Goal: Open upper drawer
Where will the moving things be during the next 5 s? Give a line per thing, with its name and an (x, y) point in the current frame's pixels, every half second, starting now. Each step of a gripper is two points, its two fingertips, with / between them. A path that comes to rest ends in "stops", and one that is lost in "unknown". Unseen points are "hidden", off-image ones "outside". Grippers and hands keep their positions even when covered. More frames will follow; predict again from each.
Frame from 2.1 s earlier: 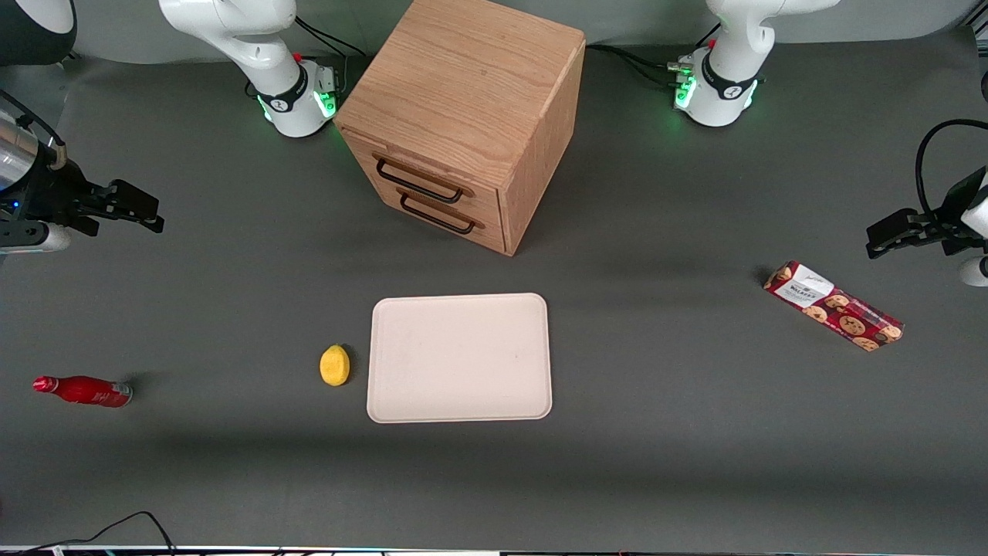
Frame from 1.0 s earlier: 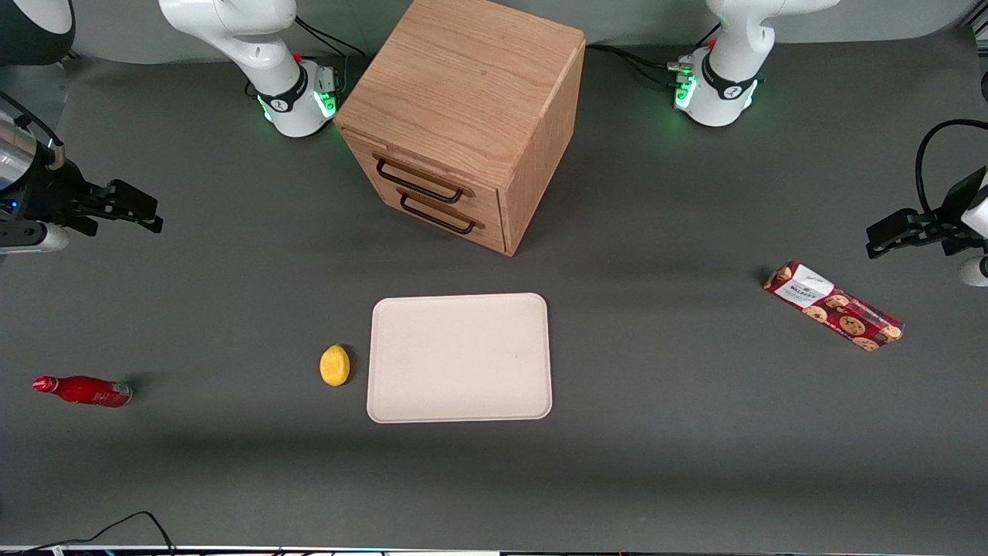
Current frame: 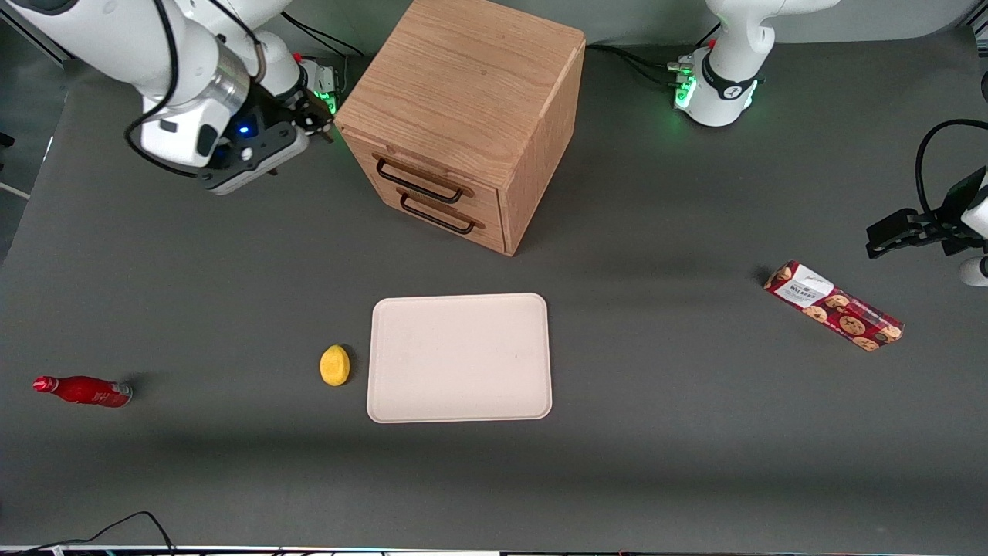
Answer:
wooden upper drawer with black handle: (457, 117) (457, 117) (457, 117) (457, 117) (457, 117) (457, 117) (457, 117) (456, 119) (449, 132) (439, 149) (430, 163)
gripper: (277, 168)/(329, 138) (338, 171)/(376, 131) (359, 203)/(392, 162) (377, 220)/(408, 183) (387, 217)/(415, 180) (393, 213)/(420, 176) (397, 219)/(424, 183) (401, 224)/(427, 187) (389, 238)/(415, 202) (376, 256)/(403, 219) (371, 274)/(398, 237)

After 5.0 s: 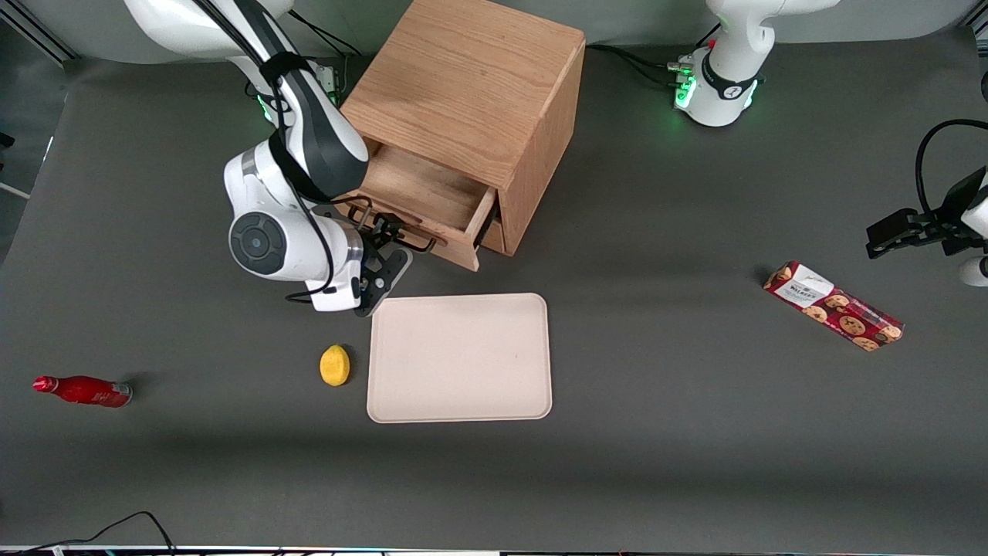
wooden upper drawer with black handle: (431, 162) (424, 174) (417, 187) (408, 202) (399, 216) (392, 228) (389, 232) stops
gripper: (371, 273)/(399, 236) (360, 287)/(386, 249) (346, 299)/(372, 260) (345, 311)/(371, 271) (334, 330)/(359, 289) (321, 348)/(346, 307) (318, 355)/(343, 312) (301, 347)/(327, 300) (227, 318)/(266, 273) (202, 260)/(256, 246) (155, 230)/(209, 225)

